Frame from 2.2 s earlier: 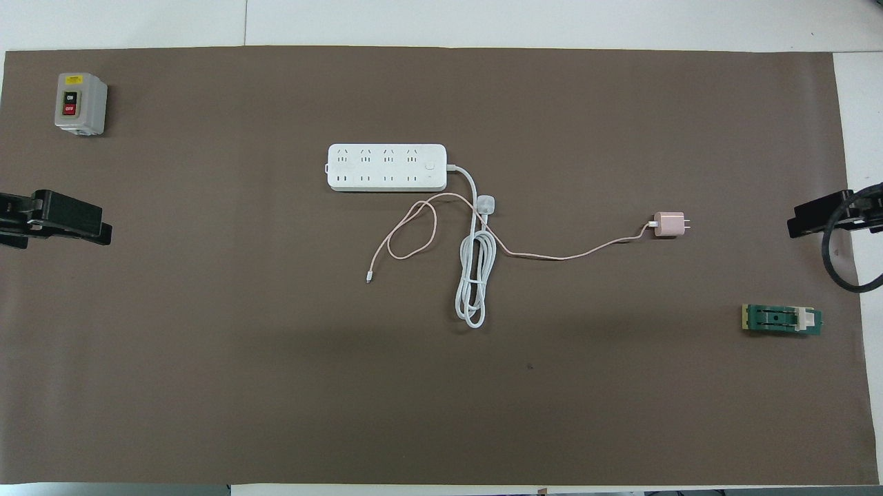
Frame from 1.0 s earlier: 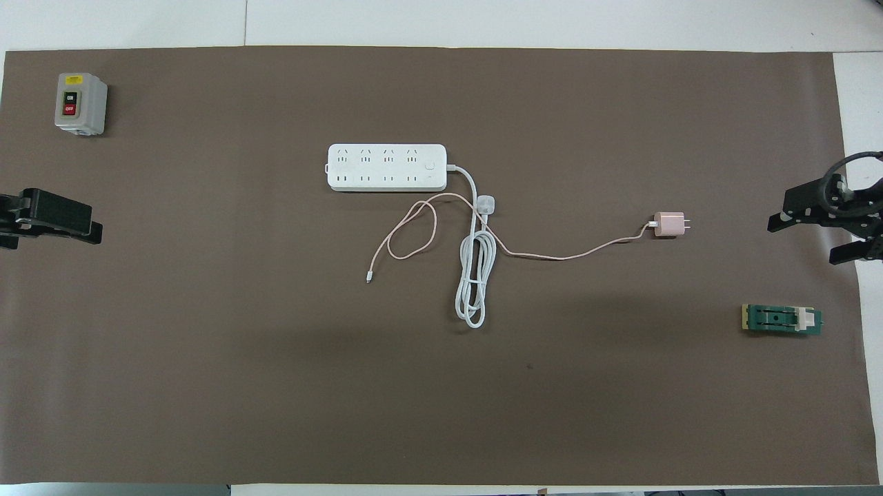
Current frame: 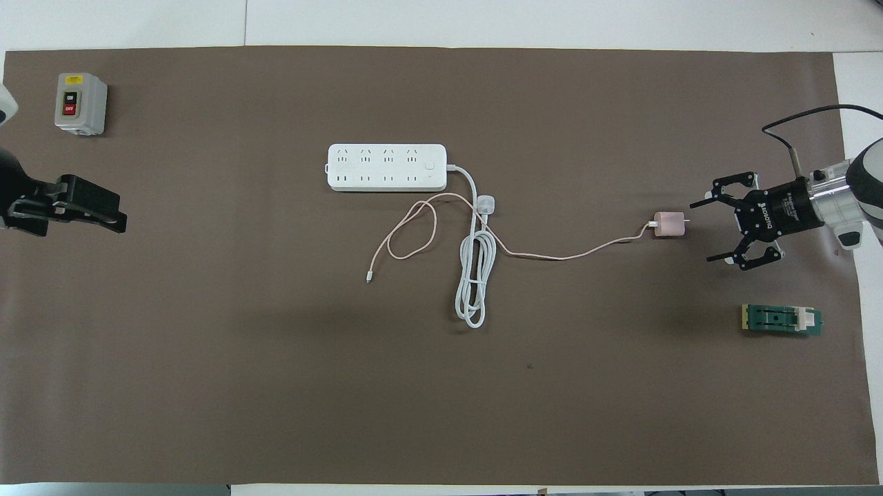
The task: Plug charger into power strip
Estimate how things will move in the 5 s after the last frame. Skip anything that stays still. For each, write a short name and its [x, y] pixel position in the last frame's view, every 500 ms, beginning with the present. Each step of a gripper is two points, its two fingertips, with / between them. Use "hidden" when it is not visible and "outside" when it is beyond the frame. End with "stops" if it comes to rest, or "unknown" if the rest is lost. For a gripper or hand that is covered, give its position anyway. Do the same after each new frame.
pink charger with cable: [671, 225] [671, 225] [671, 225] [670, 224] [667, 221] [620, 196] [531, 166] [442, 170] [406, 177] stops
robot's left gripper: [114, 224]/[39, 229] [224, 192]/[166, 197] [287, 127]/[253, 149] [324, 123]/[316, 147] [347, 149]/[352, 175] [384, 165]/[390, 190] [391, 172]/[396, 191] [392, 173]/[397, 191] [390, 172]/[396, 189] [394, 174]/[398, 187] [401, 176]/[402, 180]
robot's right gripper: [709, 257]/[692, 209] [688, 255]/[675, 208] [684, 248]/[674, 202] [676, 246]/[668, 203] [666, 233]/[662, 210] [631, 210]/[626, 185] [526, 180]/[521, 152] [444, 186]/[440, 158] [409, 193]/[406, 164] stops

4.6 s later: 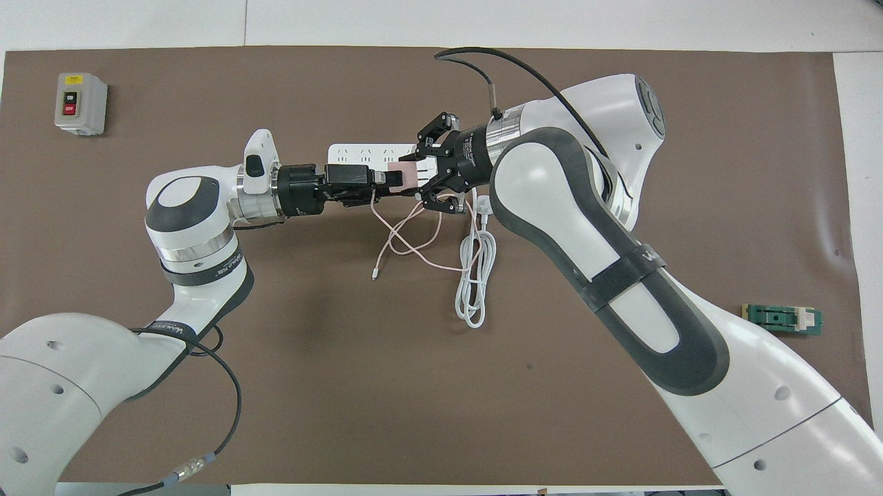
pink charger with cable: [403, 175] [403, 174] [383, 162] [343, 153] [292, 153] [259, 156] [229, 161] [211, 173] [211, 174] [269, 151] [302, 151]
robot's left gripper: [399, 176]/[401, 185] [400, 175]/[401, 179] [383, 166]/[382, 168] [344, 151]/[339, 155] [277, 151]/[270, 158] [269, 155]/[254, 164] [223, 152]/[204, 163] [220, 168]/[201, 183] [221, 168]/[206, 185] [266, 140]/[261, 160] [314, 143]/[314, 161]
robot's right gripper: [406, 192]/[404, 163] [407, 192]/[405, 161] [442, 173]/[444, 115] [561, 164]/[557, 101] [631, 188]/[603, 129] [720, 196]/[669, 158] [813, 188]/[746, 180] outside/[803, 217] outside/[806, 233] stops

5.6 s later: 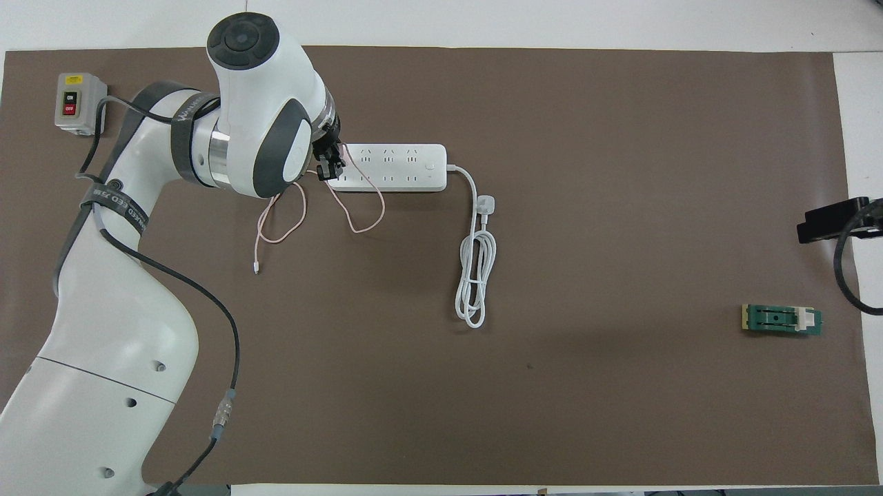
pink charger with cable: [335, 153] [336, 156] [335, 162] [335, 163] [335, 165] [336, 166] [338, 169] stops
robot's left gripper: [335, 147]/[338, 163] [338, 149]/[340, 165] [337, 157]/[338, 173] [336, 157]/[337, 173] [337, 160]/[338, 176] [338, 160]/[338, 176] [340, 165]/[341, 181] [340, 165]/[341, 181] [341, 165]/[340, 181] [341, 166]/[341, 182] [335, 158]/[335, 187]

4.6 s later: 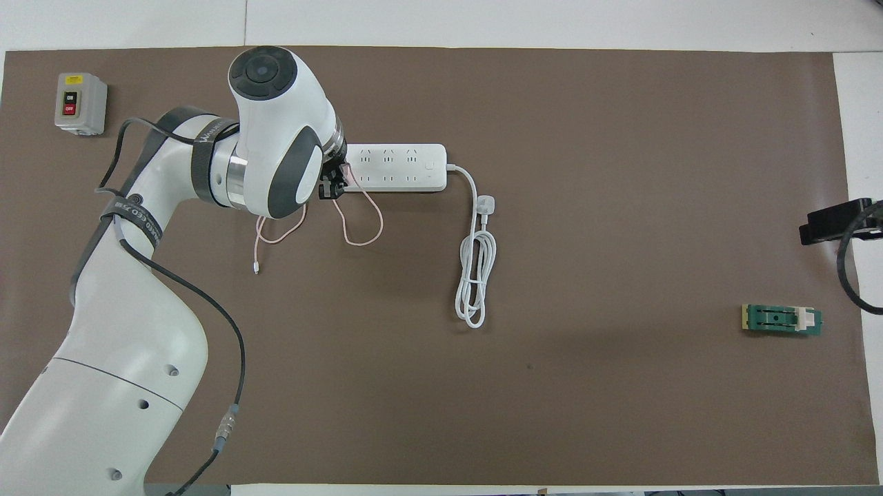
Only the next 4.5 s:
robot's left gripper: [341, 166]/[341, 182] [327, 146]/[326, 187] [255, 109]/[236, 164] [132, 104]/[86, 151] [51, 133]/outside [43, 155]/outside [74, 185]/outside [77, 213]/outside [72, 214]/outside [72, 222]/outside

